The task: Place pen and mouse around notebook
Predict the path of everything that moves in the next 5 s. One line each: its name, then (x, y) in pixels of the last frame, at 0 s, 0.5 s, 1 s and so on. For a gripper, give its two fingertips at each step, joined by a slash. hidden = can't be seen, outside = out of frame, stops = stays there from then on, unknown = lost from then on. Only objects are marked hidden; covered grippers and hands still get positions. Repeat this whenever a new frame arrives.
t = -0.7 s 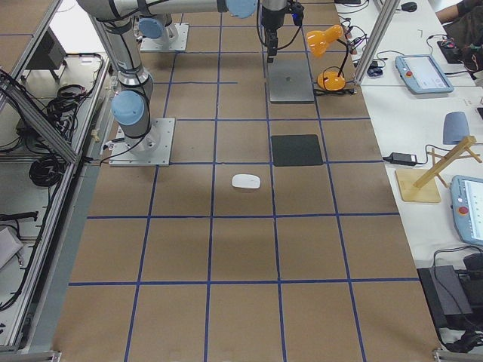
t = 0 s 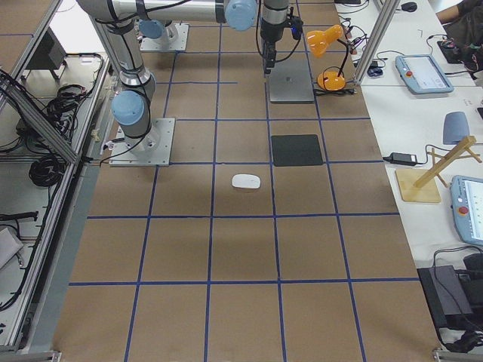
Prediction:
white computer mouse: (246, 181) (246, 181) (246, 181) (246, 181) (246, 181) (246, 181) (246, 181) (251, 174) (257, 165) (266, 158) (278, 154)
pink pen: hidden hidden (241, 14) (241, 14) (241, 14) (241, 14) (241, 14) (243, 14) (245, 15) (246, 24) (246, 43)
right gripper: (267, 74)/(269, 69) (263, 98)/(265, 92) (259, 122)/(262, 115) (254, 154)/(256, 147) (249, 181)/(251, 172) (247, 185)/(249, 176) (245, 189)/(247, 179) (249, 183)/(251, 173) (255, 173)/(258, 164) (264, 166)/(267, 156) (278, 161)/(279, 152)
left gripper: outside outside outside outside (238, 6)/(238, 2) (239, 11)/(239, 7) (240, 16)/(240, 11) (241, 18)/(242, 13) (243, 18)/(245, 14) (244, 26)/(247, 22) (244, 43)/(248, 41)

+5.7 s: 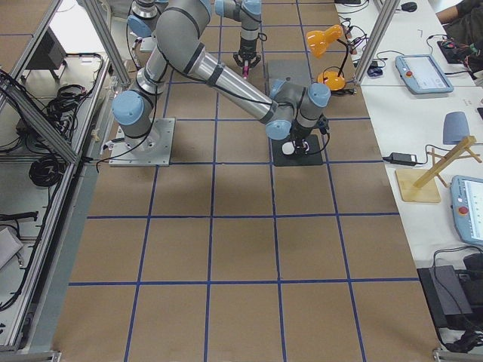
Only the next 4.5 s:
pink pen: (246, 69) (244, 73) (242, 77) stops
right gripper: (297, 155)/(297, 146) (299, 141)/(300, 133) (301, 128)/(302, 120) (298, 111)/(300, 103) (287, 87)/(289, 81) (280, 77)/(282, 72) (274, 73)/(276, 67) (268, 69)/(270, 63) stops
left gripper: (243, 68)/(250, 68) (244, 65)/(252, 65) (245, 61)/(255, 61) (245, 60)/(256, 60) outside outside outside outside outside outside

